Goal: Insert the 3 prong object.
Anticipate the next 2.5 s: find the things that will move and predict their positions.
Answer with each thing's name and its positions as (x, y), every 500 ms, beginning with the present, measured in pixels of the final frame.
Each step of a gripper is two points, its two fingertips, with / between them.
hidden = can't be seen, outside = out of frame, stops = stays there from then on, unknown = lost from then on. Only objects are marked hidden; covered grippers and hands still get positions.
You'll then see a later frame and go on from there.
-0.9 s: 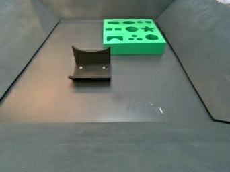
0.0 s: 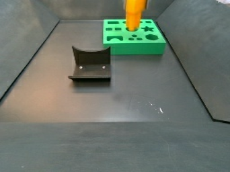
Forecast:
orange three-prong peg: (134, 11) (138, 19) (139, 21) (138, 21) (136, 24) (136, 30)
robot gripper: (125, 9)/(147, 9) (128, 17)/(150, 17) (129, 19)/(150, 21) (129, 18)/(149, 24) (129, 20)/(146, 27) (129, 26)/(145, 33)

